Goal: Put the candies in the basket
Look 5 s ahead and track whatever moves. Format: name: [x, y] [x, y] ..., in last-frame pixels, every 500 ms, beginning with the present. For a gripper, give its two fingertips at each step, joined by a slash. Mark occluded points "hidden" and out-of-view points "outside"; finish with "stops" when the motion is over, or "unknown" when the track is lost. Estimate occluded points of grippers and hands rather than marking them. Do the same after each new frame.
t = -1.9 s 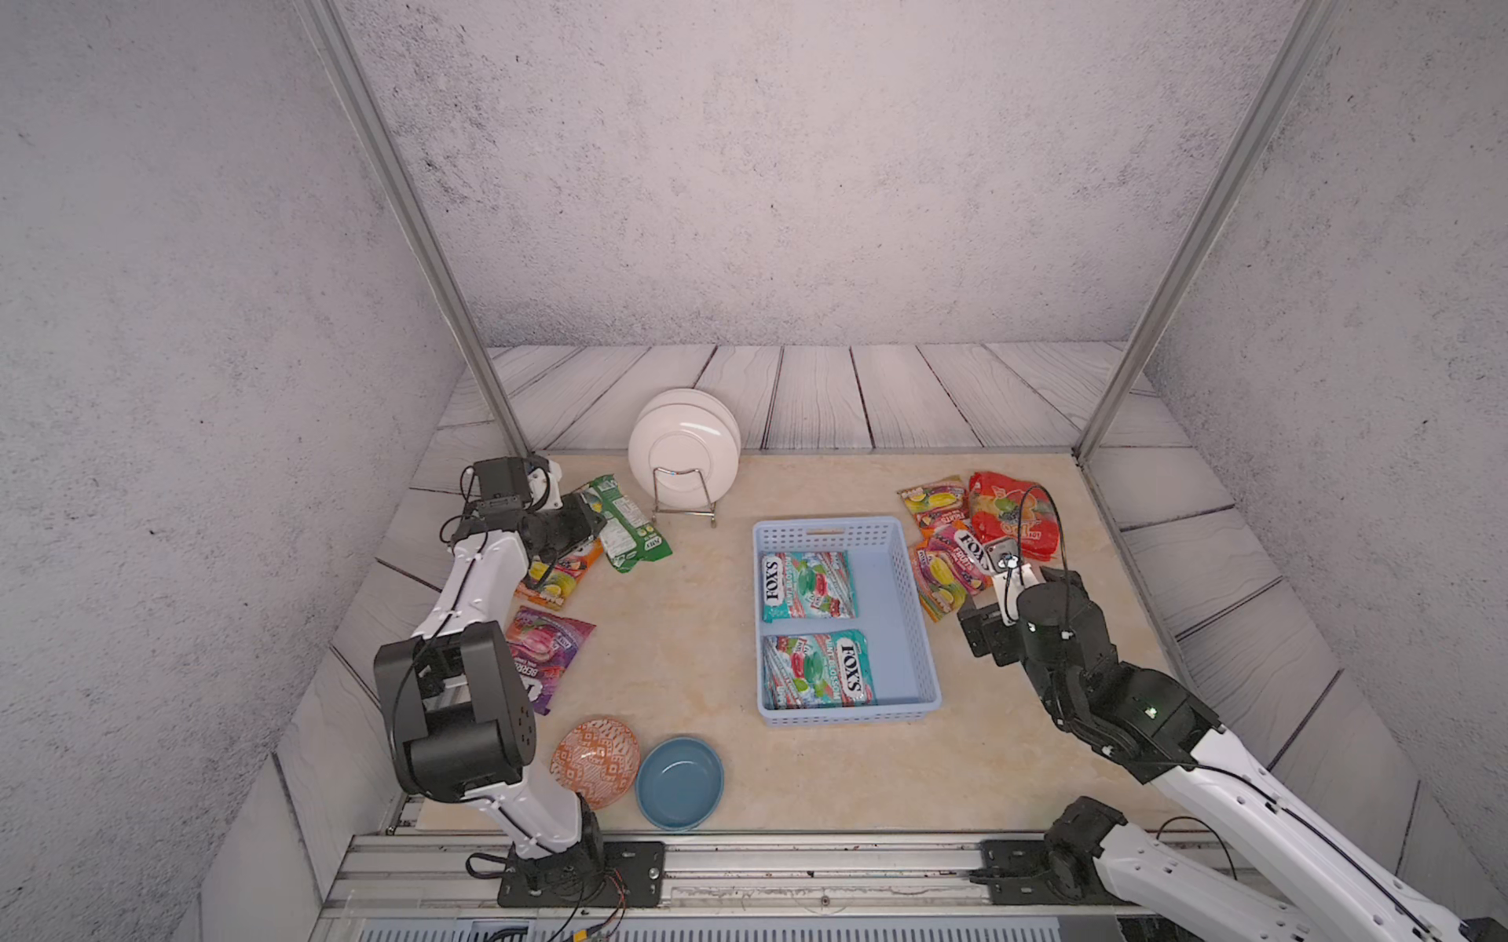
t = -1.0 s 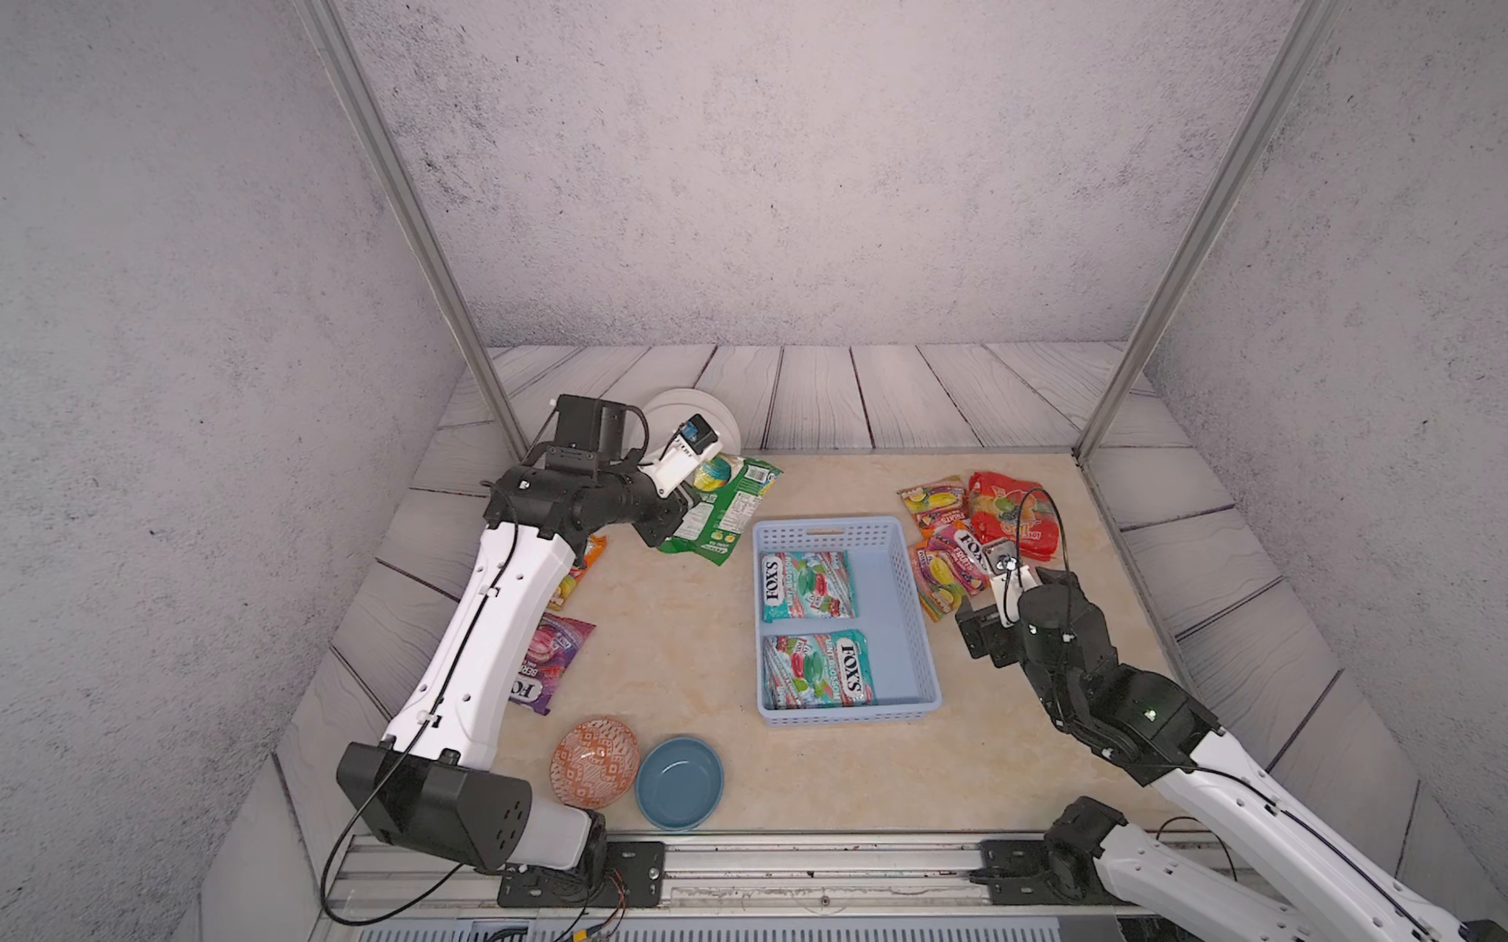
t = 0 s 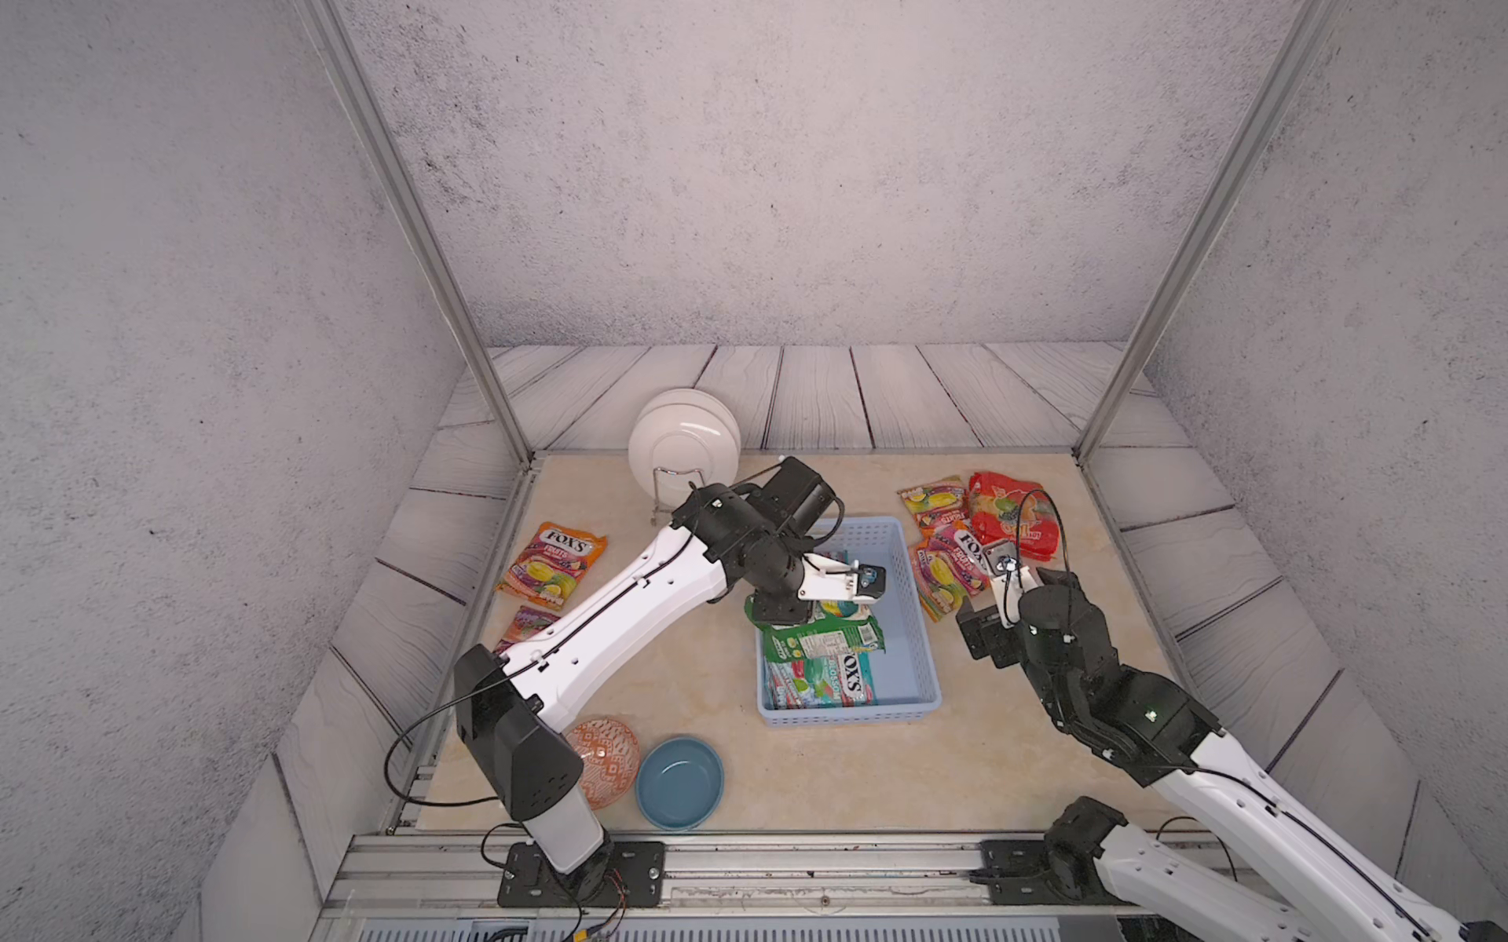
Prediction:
green candy bag: [815, 622] [813, 655] [813, 671] stops
robot's left gripper: [811, 600]/[810, 606] [813, 637]/[811, 643] [816, 660]/[816, 666] [814, 637]/[814, 675] [794, 583]/[804, 650] [738, 547]/[770, 607] [677, 549]/[724, 595] [637, 552]/[692, 583] stops
robot's right gripper: [968, 599]/[1039, 573] [968, 600]/[1039, 573] [968, 600]/[1039, 573] [968, 601]/[1039, 574] [965, 602]/[1035, 574] [958, 605]/[1025, 576] [945, 603]/[1010, 577] [936, 575]/[1001, 564] [962, 562]/[1019, 577] [958, 579]/[995, 602] [953, 585]/[976, 606]

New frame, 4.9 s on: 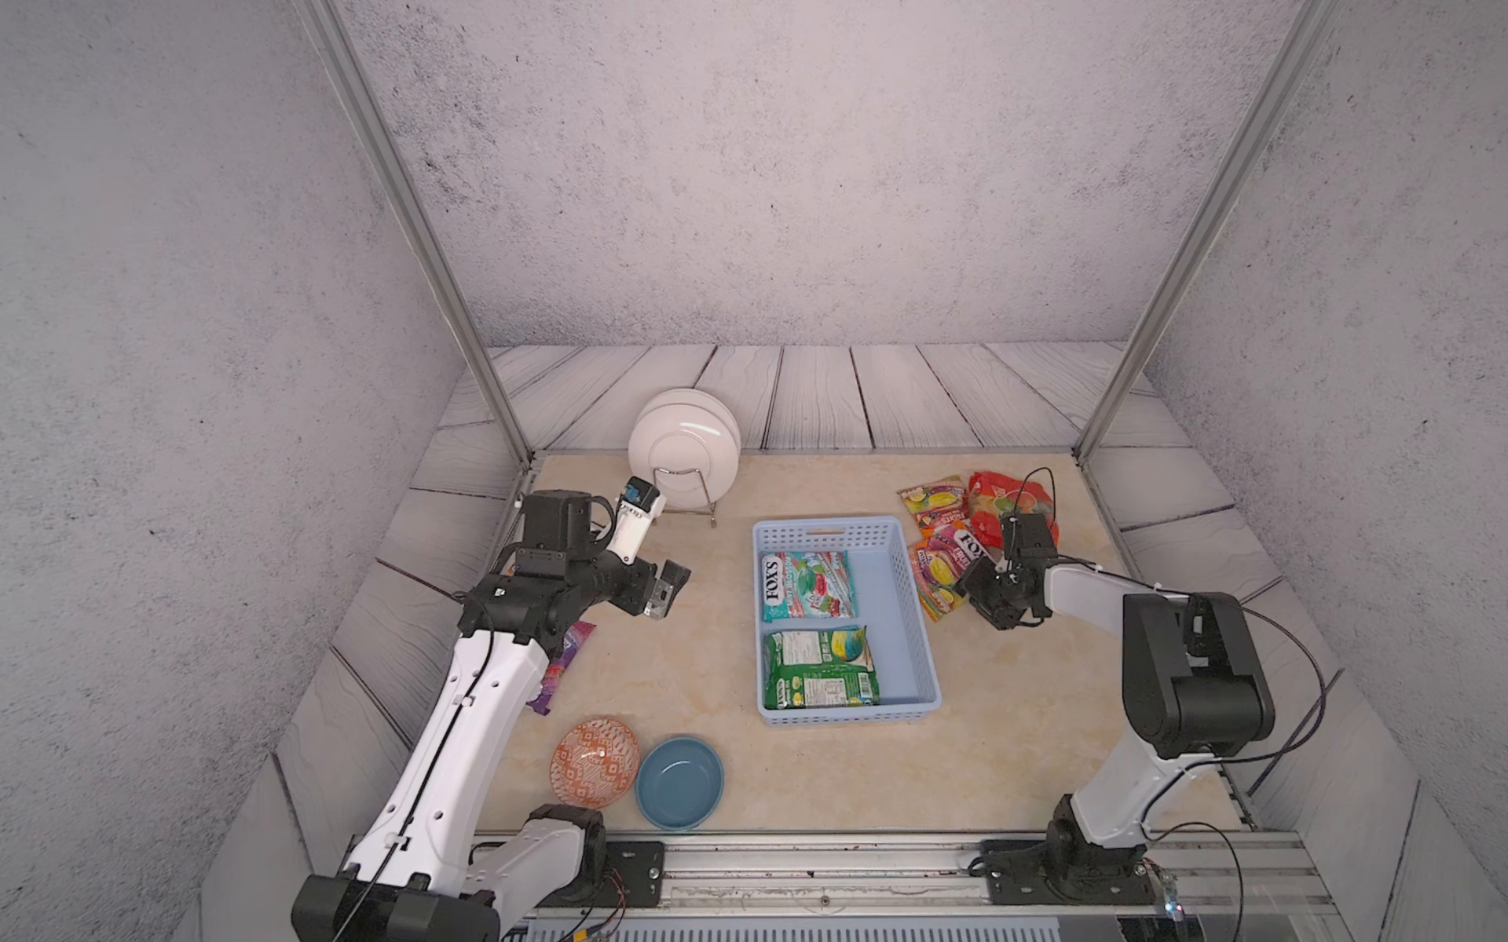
orange Fox's candy bag: [954, 565] [950, 561] [956, 550] [971, 526] [931, 518] [864, 520] [826, 521] [810, 533] [808, 548] [808, 576] [808, 585]
robot's right gripper: [954, 588]/[977, 609] [959, 584]/[961, 586] [977, 561]/[979, 562] [995, 526]/[998, 527] [950, 517]/[953, 516] [886, 508]/[887, 506] [832, 505]/[832, 502] [811, 513]/[811, 510] [808, 525]/[808, 523] [813, 590]/[809, 564] [814, 611]/[821, 568]

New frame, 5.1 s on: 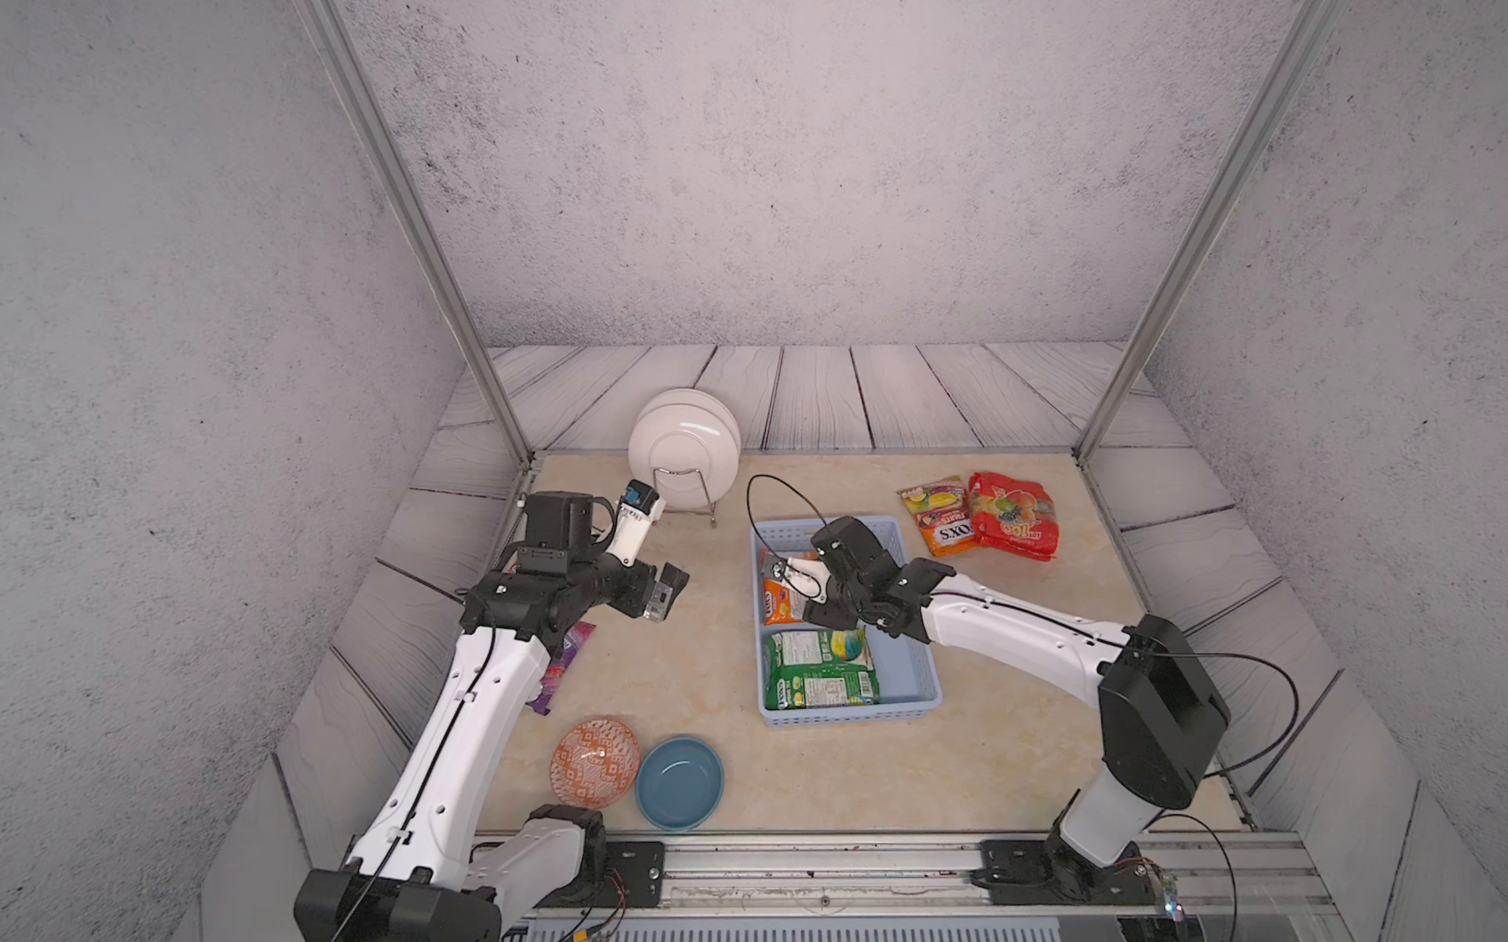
robot's left gripper: [630, 551]/[685, 578] [628, 550]/[685, 577] [626, 550]/[683, 576] [624, 549]/[681, 575] [613, 546]/[672, 571] [608, 550]/[667, 574] [601, 552]/[660, 576] [590, 553]/[648, 581] [566, 588]/[622, 621] [550, 649]/[588, 675] [538, 649]/[570, 670]
robot's right gripper: [810, 602]/[822, 559] [794, 569]/[827, 538] [788, 573]/[810, 560] [780, 570]/[800, 560] [798, 555]/[826, 540] [839, 557]/[882, 529] [899, 574]/[957, 539] [929, 603]/[988, 567] [942, 595]/[1005, 561] stops

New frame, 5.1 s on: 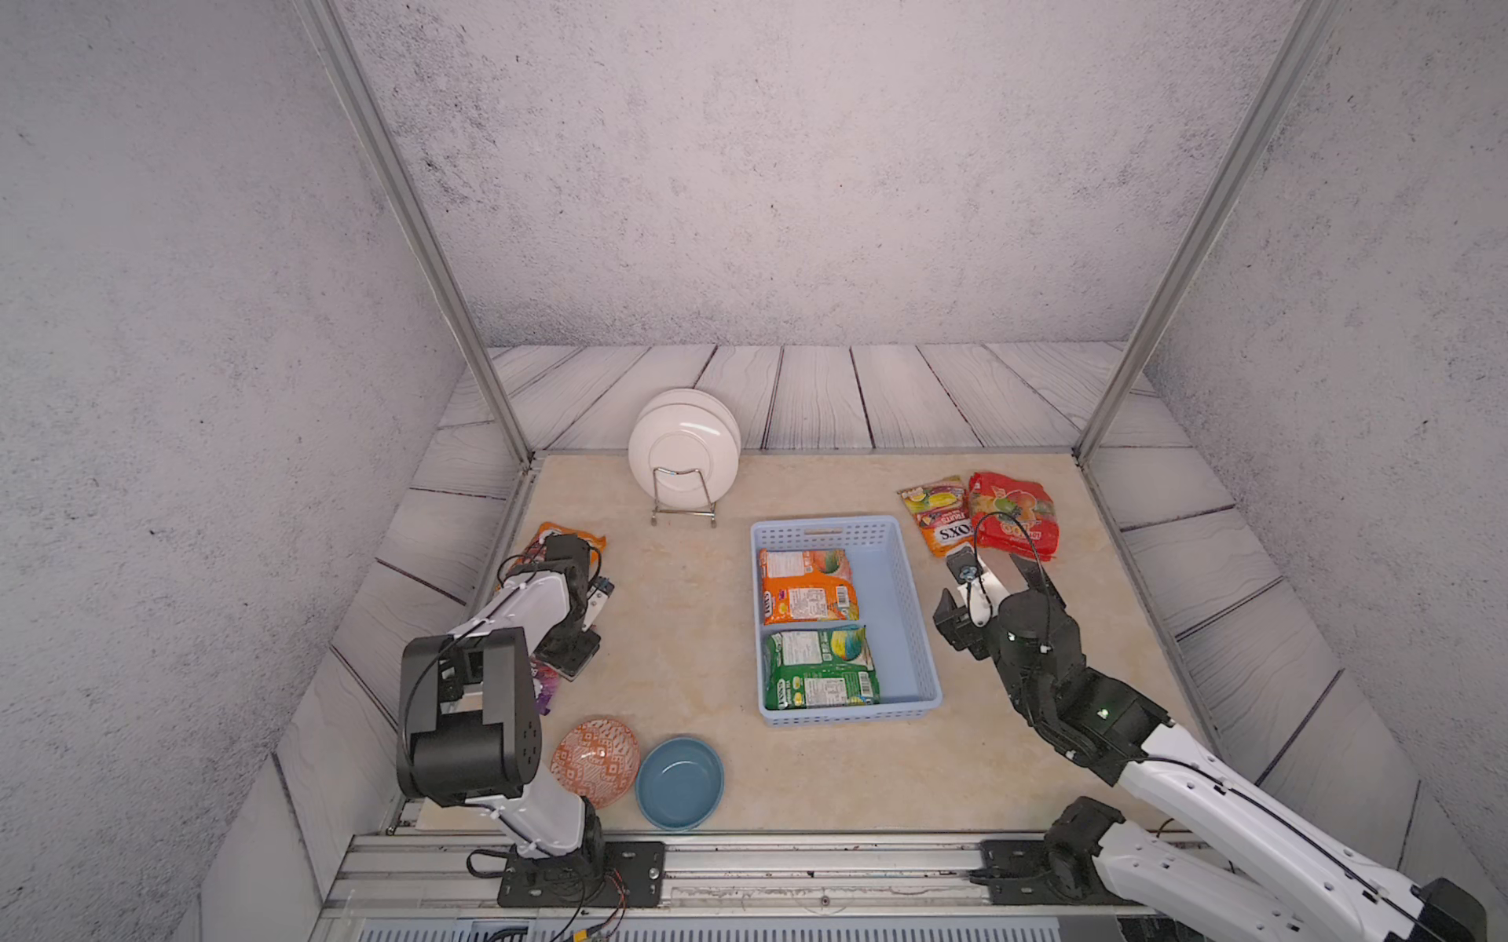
purple Fox's candy bag: [532, 657] [536, 656] [564, 634] [604, 606] [682, 584] [755, 574] [801, 600] [813, 631] [815, 658] stops
robot's left gripper: [539, 652]/[570, 672] [555, 670]/[561, 674] [563, 665]/[564, 666] [609, 613]/[610, 614] [677, 587]/[678, 588] [748, 577]/[749, 578] [788, 591]/[789, 592] [804, 622]/[804, 624] [809, 640]/[809, 664] [810, 627]/[818, 667] [798, 636]/[810, 668]

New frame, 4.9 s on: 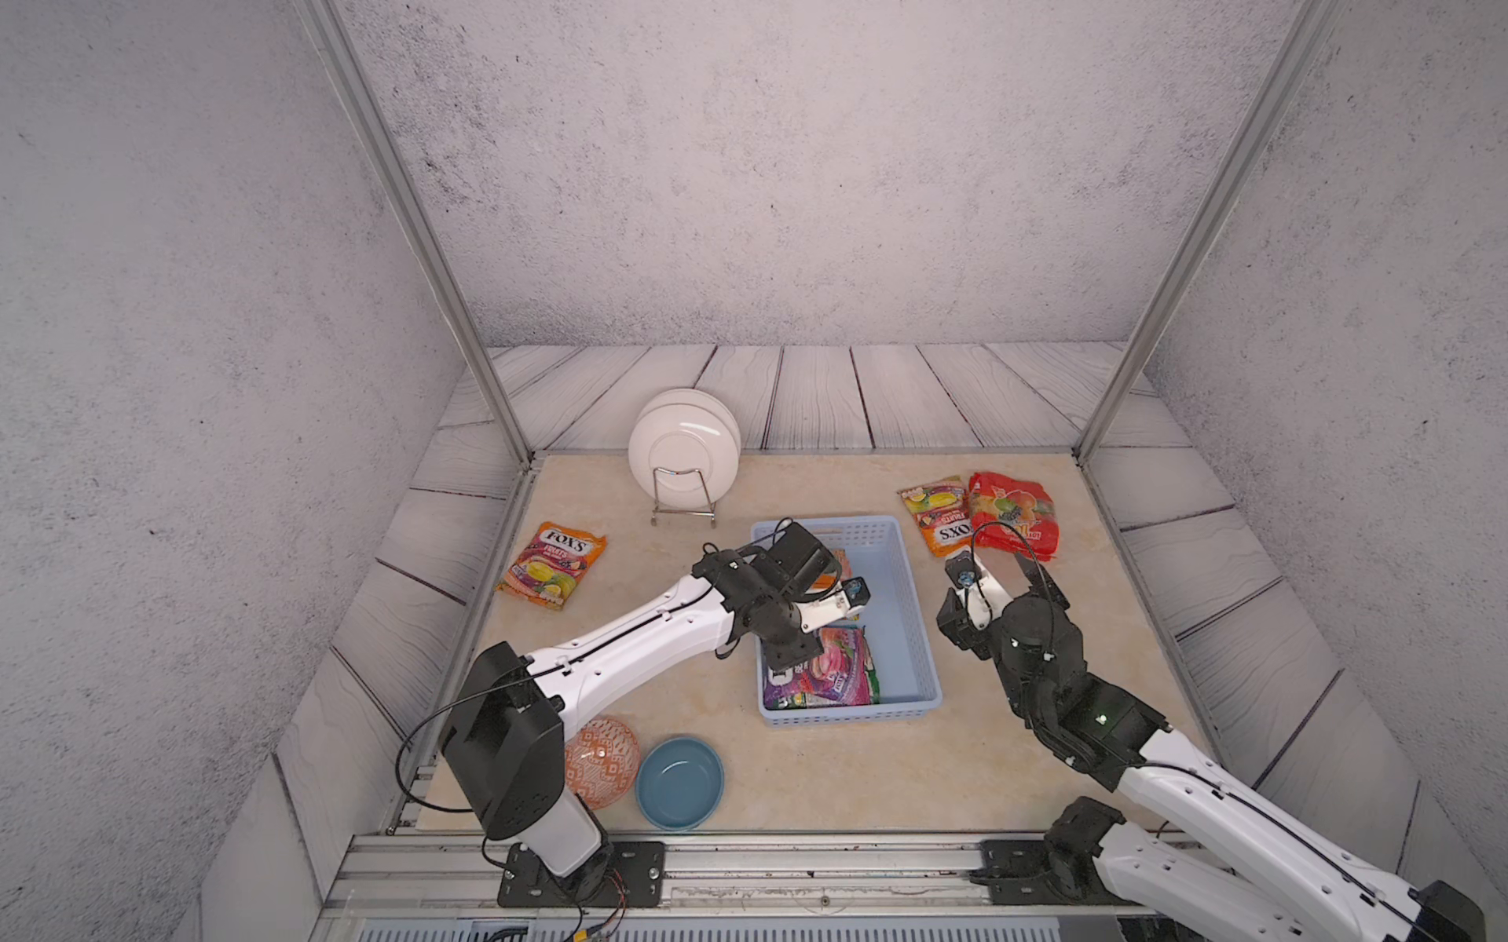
robot's left gripper: [797, 624]/[810, 656] [805, 663]/[819, 692] [809, 662]/[824, 692] [776, 612]/[802, 650] [706, 568]/[748, 605] [638, 552]/[694, 577] [598, 544]/[661, 561] stops
robot's right gripper: [954, 590]/[1018, 556] [954, 590]/[1018, 556] [955, 589]/[1020, 556] [951, 593]/[1013, 559] [937, 571]/[997, 538] [926, 526]/[984, 497] [920, 496]/[975, 473] [920, 501]/[963, 484] [910, 516]/[942, 505] [913, 526]/[940, 517] [922, 526]/[929, 523]

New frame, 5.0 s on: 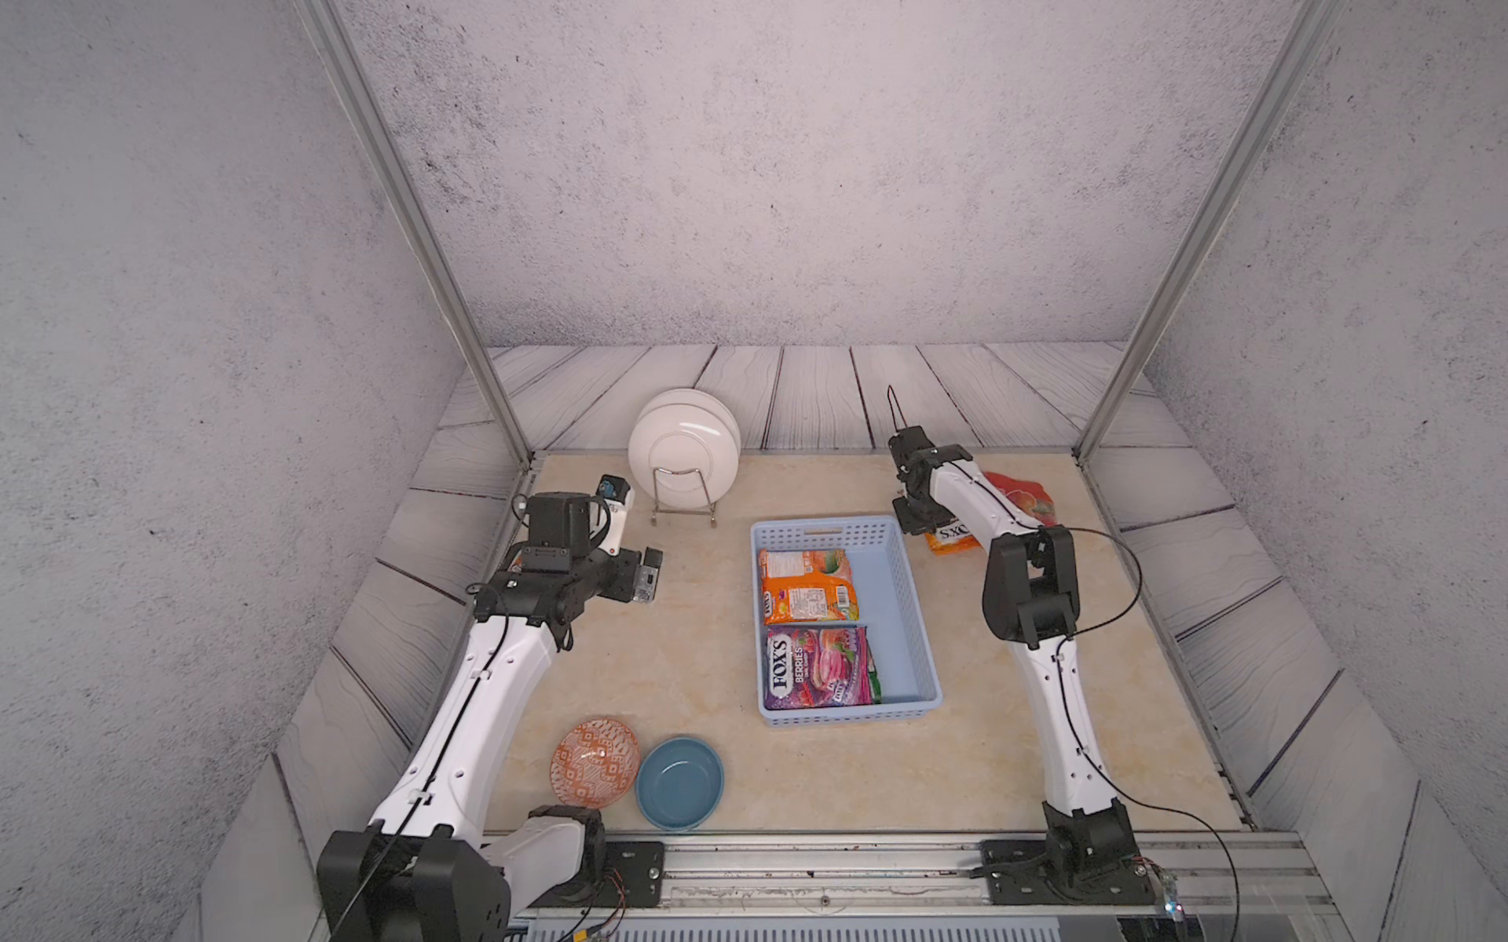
orange Fox's candy bag: [942, 516] [945, 516] [935, 497] [896, 491] [836, 511] [809, 524] [810, 543] [811, 562] [813, 580] stops
robot's right gripper: [921, 526]/[931, 523] [927, 526]/[928, 525] [935, 494]/[936, 493] [913, 487]/[913, 487] [851, 502]/[851, 502] [824, 512]/[825, 512] [816, 537]/[816, 537] [818, 594]/[819, 587] [791, 574]/[803, 546] [771, 577]/[791, 550] [769, 583]/[789, 557]

